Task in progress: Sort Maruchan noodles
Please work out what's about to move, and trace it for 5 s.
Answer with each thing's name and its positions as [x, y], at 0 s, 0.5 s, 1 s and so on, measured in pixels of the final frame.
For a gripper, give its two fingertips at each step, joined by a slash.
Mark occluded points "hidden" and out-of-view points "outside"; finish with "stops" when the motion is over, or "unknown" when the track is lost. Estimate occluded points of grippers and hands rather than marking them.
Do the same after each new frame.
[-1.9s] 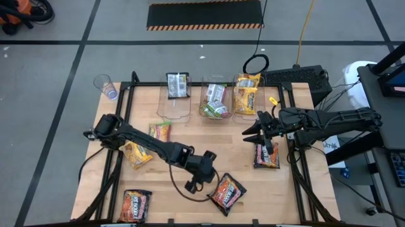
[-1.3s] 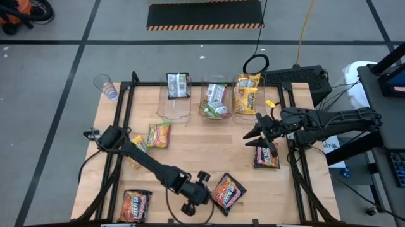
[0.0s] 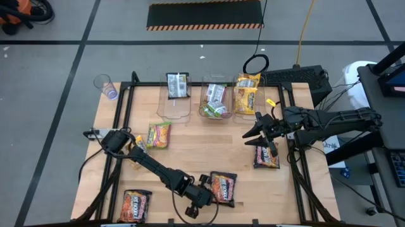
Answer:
black and orange noodle packet: [222, 189] [222, 189] [222, 189] [222, 189] [222, 189] [222, 189] [222, 188] [222, 188] [224, 186] [226, 179] [220, 169]
robot's left gripper: [210, 199]/[208, 203] [212, 203]/[210, 208] [209, 202]/[208, 206] [210, 204]/[210, 208] [209, 200]/[209, 204] [208, 200]/[208, 204] [209, 200]/[210, 204] [210, 201]/[211, 205] [211, 198]/[211, 199] [216, 189]/[216, 189] [213, 172]/[213, 172]

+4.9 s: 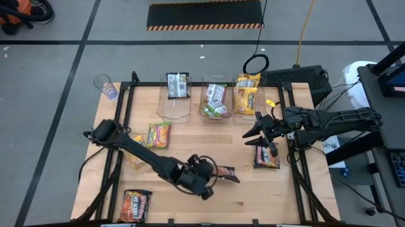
black and orange noodle packet: [222, 173] [212, 152] [201, 129] [187, 104] [180, 92] [183, 90] [185, 91] [185, 92] [184, 93] stops
robot's left gripper: [215, 175]/[215, 175] [207, 156]/[207, 156] [198, 125]/[198, 125] [180, 94]/[180, 94] [175, 84]/[175, 84] [176, 77]/[176, 77] [180, 80]/[180, 80] [179, 83]/[179, 83] [179, 92]/[179, 92] [182, 91]/[182, 91] [179, 87]/[179, 87]

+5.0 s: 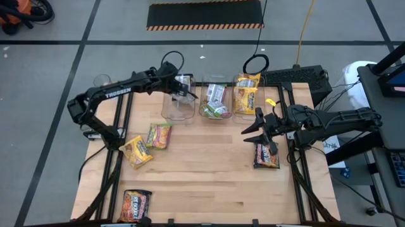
robot's left gripper: [179, 87]/[179, 87] [181, 89]/[181, 89] [180, 85]/[180, 85] [178, 87]/[178, 87] [178, 84]/[178, 84] [176, 83]/[177, 83] [177, 82]/[178, 81] [175, 93]/[176, 93] [154, 123]/[154, 123] [138, 134]/[138, 135] [123, 136]/[123, 137]
robot's right gripper: [243, 140]/[242, 134] [243, 139]/[241, 133] [243, 139]/[241, 133] [243, 139]/[241, 133] [243, 139]/[241, 133] [243, 139]/[241, 133] [243, 138]/[241, 132] [242, 135]/[241, 129] [239, 137]/[238, 131] [211, 140]/[210, 134] [182, 140]/[183, 135]

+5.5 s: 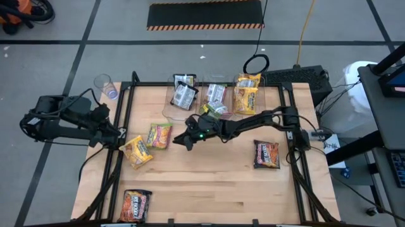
robot's left gripper: [122, 134]/[122, 135] [122, 134]/[122, 135] [123, 146]/[123, 147] [129, 161]/[129, 162] [131, 163]/[131, 163] [136, 164]/[136, 164] [137, 173]/[137, 175] [139, 180]/[139, 183] [145, 187]/[144, 190] [144, 188]/[143, 191] [143, 193]/[141, 196]
robot's right gripper: [172, 142]/[174, 139] [172, 143]/[173, 141] [173, 148]/[173, 145] [172, 149]/[173, 146] [172, 149]/[173, 146] [172, 149]/[173, 146] [172, 148]/[172, 145] [186, 147]/[184, 142] [193, 142]/[191, 136] stops

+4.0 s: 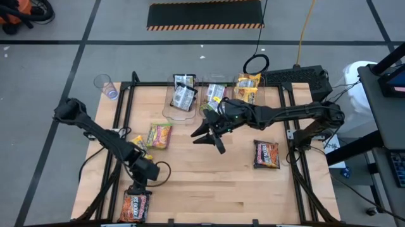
black and orange noodle packet: [135, 206] [135, 207] [134, 207] [134, 208] [133, 209] [132, 210] [132, 210] [133, 210] [136, 209] [152, 195] [165, 171]
robot's left gripper: [145, 187]/[144, 190] [144, 188]/[143, 191] [143, 193]/[141, 196] [142, 192]/[141, 195] [143, 198]/[141, 201] [142, 200]/[141, 202] [141, 200]/[140, 202] [141, 200]/[141, 201] [148, 199]/[148, 199] [163, 185]/[163, 185] [174, 168]/[174, 168]
robot's right gripper: [193, 142]/[191, 136] [194, 143]/[192, 137] [194, 143]/[192, 137] [194, 143]/[192, 137] [194, 143]/[192, 137] [194, 143]/[192, 137] [194, 143]/[192, 137] [194, 143]/[192, 137] [196, 141]/[194, 135] [214, 124]/[213, 117] [222, 123]/[222, 116]

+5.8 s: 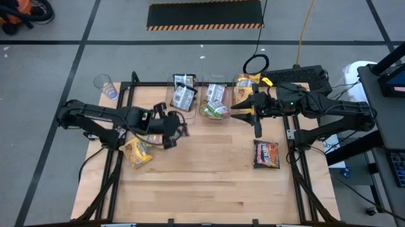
black and orange noodle packet: [175, 127] [181, 102] [181, 96] [182, 100] [182, 103] [182, 98] [180, 102] [180, 105] stops
robot's left gripper: [177, 124]/[177, 124] [178, 96]/[178, 96] [178, 87]/[178, 87] [183, 92]/[183, 92] [184, 96]/[184, 96] [185, 86]/[185, 86] [185, 88]/[185, 89] [181, 85]/[181, 86] [170, 94]/[171, 96] [159, 110]/[159, 111] [154, 117]/[154, 118]
robot's right gripper: [231, 116]/[231, 109] [233, 116]/[233, 109] [233, 117]/[233, 110] [233, 117]/[233, 110] [233, 117]/[233, 110] [233, 117]/[233, 110] [233, 117]/[233, 110] [233, 117]/[233, 110] [234, 118]/[234, 112] [246, 127]/[247, 121] [262, 149]/[263, 144]

